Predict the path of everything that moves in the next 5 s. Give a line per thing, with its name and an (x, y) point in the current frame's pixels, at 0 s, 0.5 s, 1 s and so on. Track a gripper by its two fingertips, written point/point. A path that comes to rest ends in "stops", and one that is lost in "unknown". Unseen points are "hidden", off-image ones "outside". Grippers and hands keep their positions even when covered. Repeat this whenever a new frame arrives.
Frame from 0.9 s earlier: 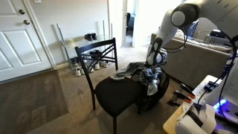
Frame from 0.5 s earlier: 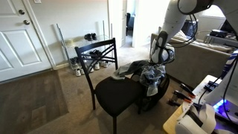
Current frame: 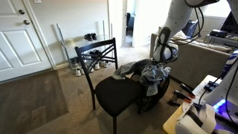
gripper: (156, 64)/(156, 64) (158, 65)/(156, 65) (158, 65)/(155, 66) (153, 67)/(146, 69) (146, 68)/(138, 71) (145, 66)/(138, 69) (143, 72)/(137, 77) (147, 67)/(141, 71) (147, 65)/(141, 70) (148, 66)/(144, 68) (153, 60)/(152, 61)

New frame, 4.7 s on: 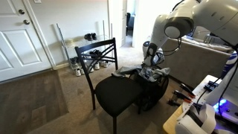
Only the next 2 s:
grey garment: (145, 73) (144, 76) (143, 78) stops
gripper: (150, 64)/(147, 65) (153, 60)/(152, 60) (152, 63)/(147, 65) stops

